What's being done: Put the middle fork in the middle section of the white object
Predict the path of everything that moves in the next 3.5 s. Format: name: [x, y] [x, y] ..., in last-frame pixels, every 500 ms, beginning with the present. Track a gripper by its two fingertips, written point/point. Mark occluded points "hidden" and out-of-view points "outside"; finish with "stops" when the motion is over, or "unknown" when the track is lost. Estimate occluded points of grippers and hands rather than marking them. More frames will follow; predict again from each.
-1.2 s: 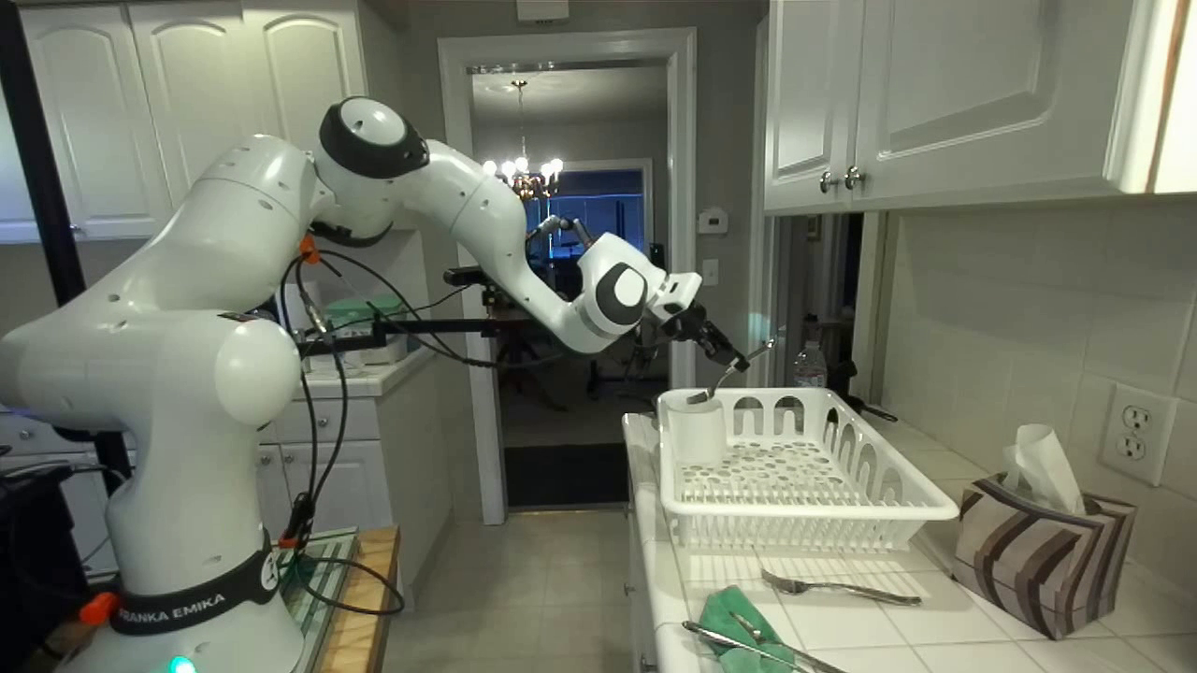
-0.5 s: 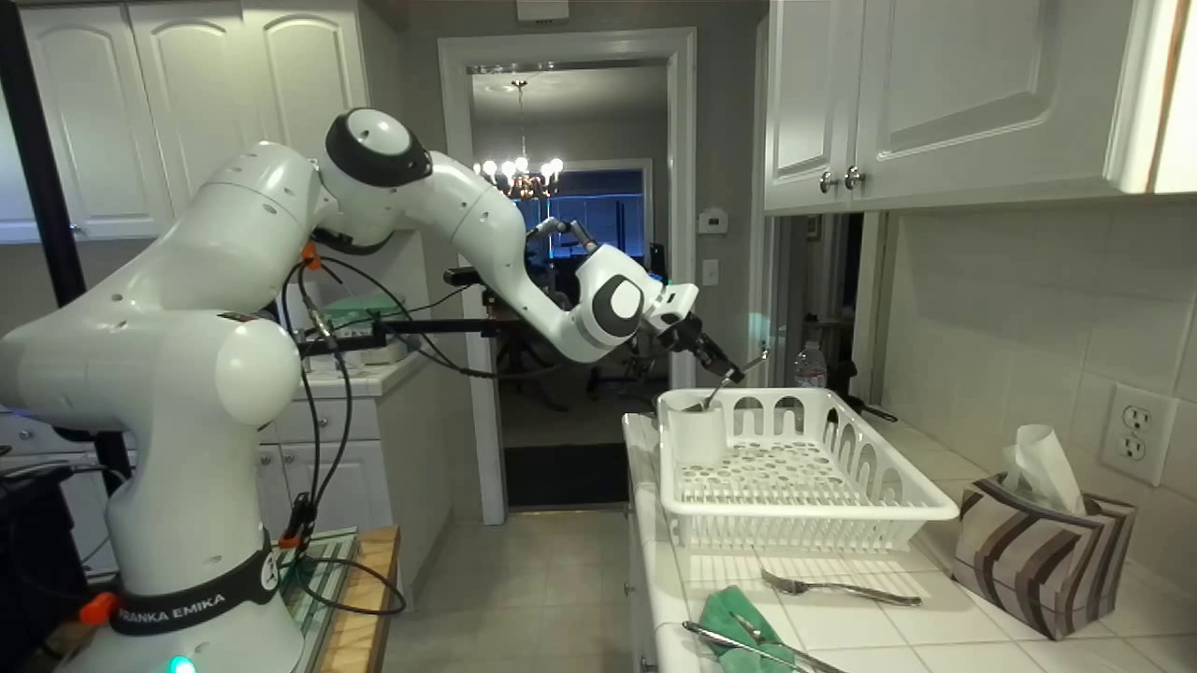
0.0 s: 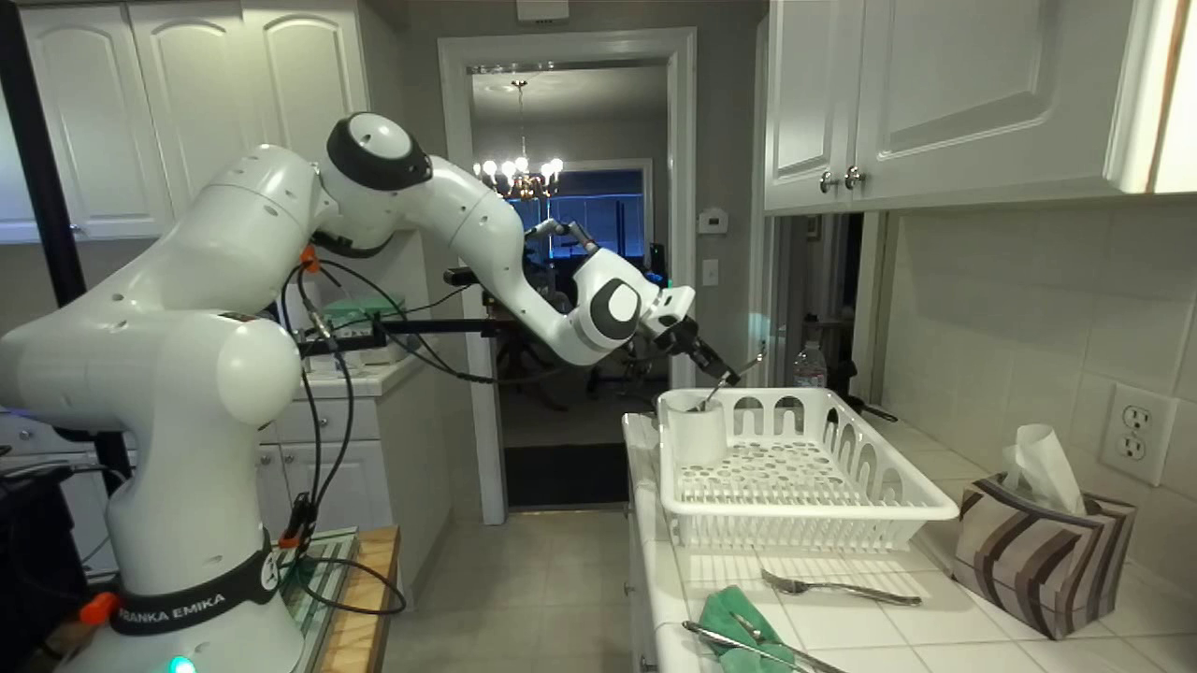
silver fork: [720, 391] [716, 398] [705, 411] stops
gripper: [735, 379]/[732, 376] [732, 384]/[728, 379] [735, 384]/[723, 371] [739, 383]/[725, 364] [752, 373]/[739, 352] stops

